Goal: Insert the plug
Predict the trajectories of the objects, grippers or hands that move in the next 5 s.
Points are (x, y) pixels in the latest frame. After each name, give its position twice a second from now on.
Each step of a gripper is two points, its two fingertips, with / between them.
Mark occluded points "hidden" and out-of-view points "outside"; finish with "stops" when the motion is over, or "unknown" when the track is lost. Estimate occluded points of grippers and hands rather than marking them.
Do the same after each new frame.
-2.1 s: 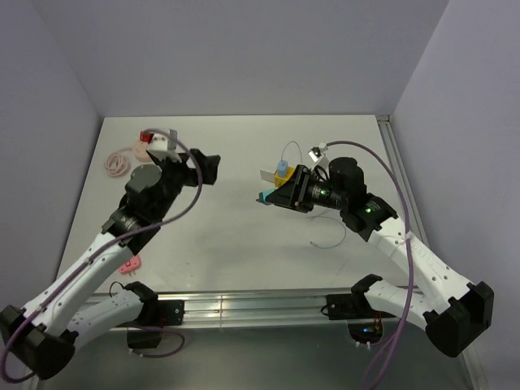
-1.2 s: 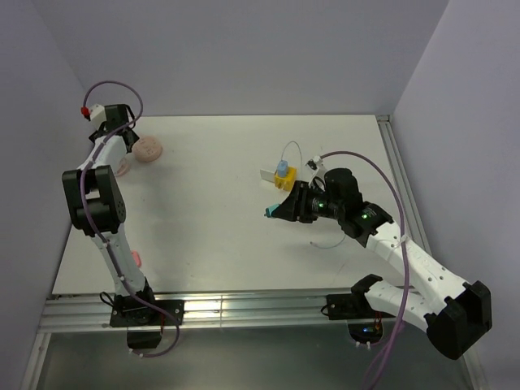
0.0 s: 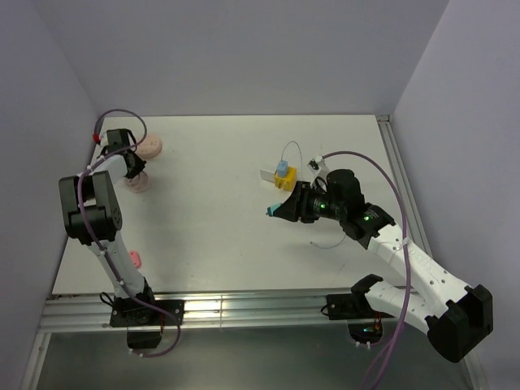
round pink power strip: (149, 147) (202, 155) (245, 211) (246, 215) (248, 217) (249, 217) (249, 217) (249, 217) (250, 216) (250, 214) (250, 212)
coiled pink power cord: (136, 181) (200, 200) (210, 239) (212, 247) (217, 255) (218, 256) (218, 256) (219, 257) (220, 258) (222, 259) (225, 261)
teal charger plug: (275, 210) (276, 207) (264, 199) (257, 203) (254, 203) (255, 202) (256, 204) (256, 204) (255, 204) (254, 201) (250, 199)
robot's left gripper: (140, 172)/(141, 171) (204, 189)/(206, 188) (211, 225)/(213, 224) (211, 233)/(213, 231) (215, 241)/(217, 239) (215, 241)/(216, 239) (216, 241)/(217, 240) (216, 242)/(218, 241) (217, 243)/(219, 241) (219, 244)/(221, 243) (222, 246)/(223, 245)
robot's right gripper: (275, 212)/(283, 212) (277, 210)/(286, 209) (262, 203)/(272, 202) (255, 204)/(267, 204) (252, 202)/(264, 205) (252, 200)/(263, 204) (253, 204)/(264, 208) (253, 204)/(264, 209) (252, 202)/(263, 207) (249, 200)/(261, 203) (245, 200)/(257, 200)

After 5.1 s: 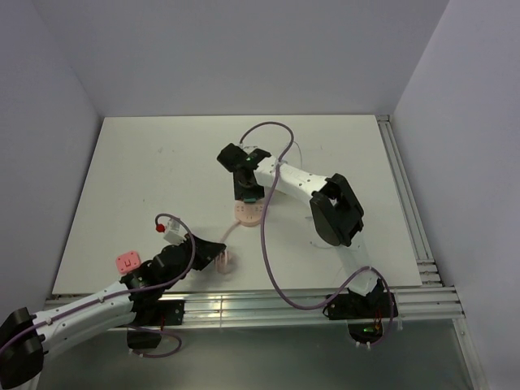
coiled pink power cord: (225, 262) (230, 260) (235, 259) stops
square pink plug adapter: (128, 262) (128, 262) hidden (128, 262) (128, 262) (128, 262) (130, 261) (132, 256) (131, 241) (179, 215) (220, 207)
robot's left gripper: (222, 246)/(223, 244) (221, 247)/(224, 245) (208, 243)/(225, 233) (179, 206)/(204, 192) (125, 219)/(135, 193) (120, 263)/(123, 236) (124, 272)/(124, 246) (124, 268)/(124, 249) (120, 253)/(122, 237) (173, 197)/(184, 186) (212, 201)/(223, 192)
robot's right gripper: (245, 201)/(257, 200) (243, 203)/(254, 202) (236, 202)/(257, 197) (256, 206)/(283, 201) (268, 218)/(294, 214) (269, 224)/(295, 218) (267, 227)/(293, 223) (267, 232)/(292, 228) (269, 231)/(294, 227) (265, 229)/(290, 225) (253, 218)/(270, 214)

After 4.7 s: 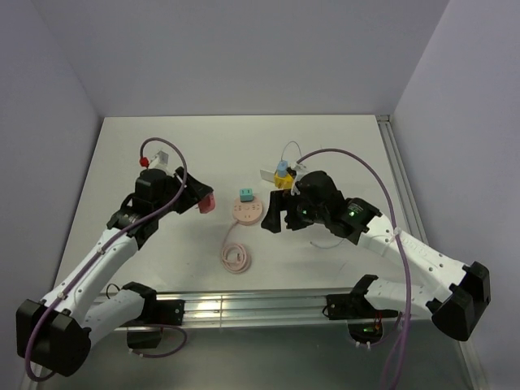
square pink plug adapter: (206, 202) (230, 211) (239, 216) (245, 220) (259, 232) (263, 240) (263, 244) stops
robot's left gripper: (199, 197)/(210, 189) (224, 205)/(235, 194) (231, 210)/(243, 200) (235, 211)/(248, 204) (231, 202)/(245, 201) (250, 216)/(254, 223) (253, 224)/(256, 230) (255, 233)/(255, 238) (256, 239)/(257, 240) stops
robot's right gripper: (262, 225)/(284, 220) (239, 216)/(257, 211) (238, 216)/(247, 214) (245, 221)/(248, 220) (261, 237)/(264, 235) (266, 244)/(268, 242) (267, 248)/(268, 245) (266, 249)/(266, 246) (264, 249)/(264, 245) (257, 253)/(256, 246) (253, 256)/(253, 251)

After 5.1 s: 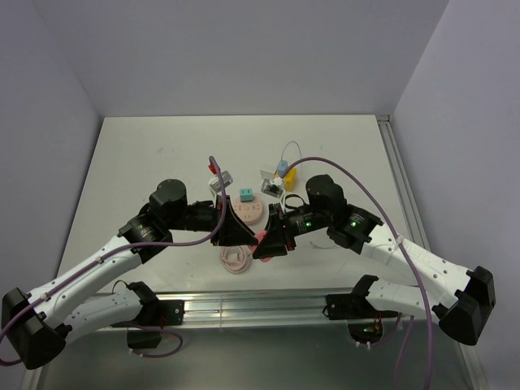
round pink power strip: (248, 210) (248, 210) (248, 210) (248, 210) (249, 211) (253, 214) (253, 221) (248, 214) (250, 217) (252, 222) (253, 225)
coiled pink power cord: (236, 258) (236, 258) (236, 258) (236, 258) (236, 258) (236, 257) (237, 259) (253, 258) (256, 258) (259, 262) (259, 264)
teal charger plug: (246, 195) (246, 195) (246, 195) (246, 195) (248, 195) (252, 197) (252, 204) (243, 199) (246, 201) (248, 206) hidden
square pink plug adapter: (263, 247) (264, 245) (269, 233) (288, 208) (292, 211) (289, 212) (288, 212) (281, 209) (268, 207) (261, 220) (256, 223)
robot's left gripper: (257, 238)/(257, 240) (257, 239)/(257, 240) (221, 202)/(238, 202) (223, 215)/(228, 213) (232, 218)/(237, 216) (233, 220)/(242, 218) (230, 232)/(240, 232) (237, 235)/(237, 235) (239, 237)/(239, 237) (243, 243)/(243, 243) (241, 246)/(241, 246)
robot's right gripper: (252, 255)/(253, 251) (252, 254)/(253, 252) (260, 238)/(262, 235) (283, 210)/(287, 209) (286, 212)/(290, 212) (282, 214)/(286, 213) (281, 215)/(285, 214) (277, 214)/(281, 213) (260, 207)/(264, 206) (252, 221)/(256, 220) (249, 224)/(253, 223)

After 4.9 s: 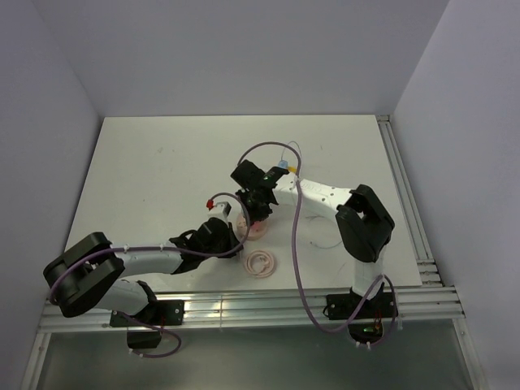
round pink power strip: (253, 225) (252, 225) (250, 226) (248, 227) (246, 227) (239, 222) (236, 222) stops
coiled pink power cord: (259, 264) (259, 264) (259, 264) (259, 265) (259, 266) (278, 252) (284, 235) (283, 230) stops
teal charger plug: hidden hidden hidden hidden (241, 212) (229, 213) (223, 216) stops
square pink plug adapter: (256, 223) (254, 223) (256, 224) (261, 225) (266, 227) (256, 214) (253, 206) (251, 211) (248, 217) stops
robot's left gripper: (241, 246)/(241, 246) (241, 246)/(241, 246) (236, 249)/(240, 248) (229, 230)/(232, 229) (219, 225)/(219, 225) (240, 236)/(240, 236) (248, 242)/(248, 242) (224, 230)/(228, 228) (202, 224)/(214, 219) stops
robot's right gripper: (249, 224)/(253, 223) (246, 225)/(250, 224) (256, 225)/(260, 224) (265, 225)/(269, 224) (263, 228)/(267, 227) (253, 214)/(257, 214) (248, 208)/(252, 207) (248, 212)/(252, 211) (246, 218)/(250, 218) stops

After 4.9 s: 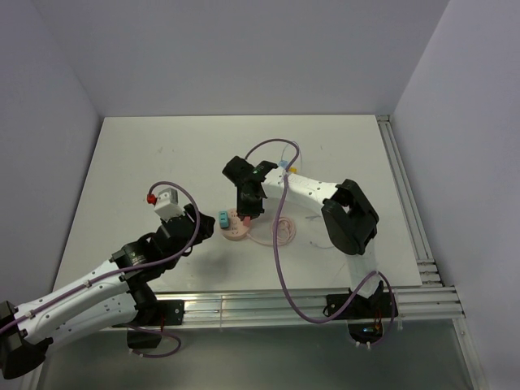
square pink plug adapter: (246, 219) (246, 219) (246, 219) (246, 216) (248, 210) (251, 209) (254, 246) (256, 246) (259, 249) (261, 257) (260, 260)
robot's left gripper: (199, 223)/(213, 218) (200, 223)/(213, 217) (198, 227)/(212, 222) (197, 236)/(210, 229) (201, 236)/(212, 230) (209, 227)/(219, 224) (238, 228)/(243, 233) (248, 240)/(249, 241) (253, 244)/(254, 244) (254, 251)/(254, 251) (253, 254)/(253, 255)
robot's right gripper: (244, 219)/(248, 219) (244, 219)/(248, 219) (244, 219)/(248, 219) (245, 216)/(249, 216) (247, 214)/(251, 214) (247, 216)/(251, 215) (250, 258)/(251, 255) (249, 257)/(250, 254) (254, 262)/(255, 254) (257, 266)/(257, 263) (256, 270)/(256, 268)

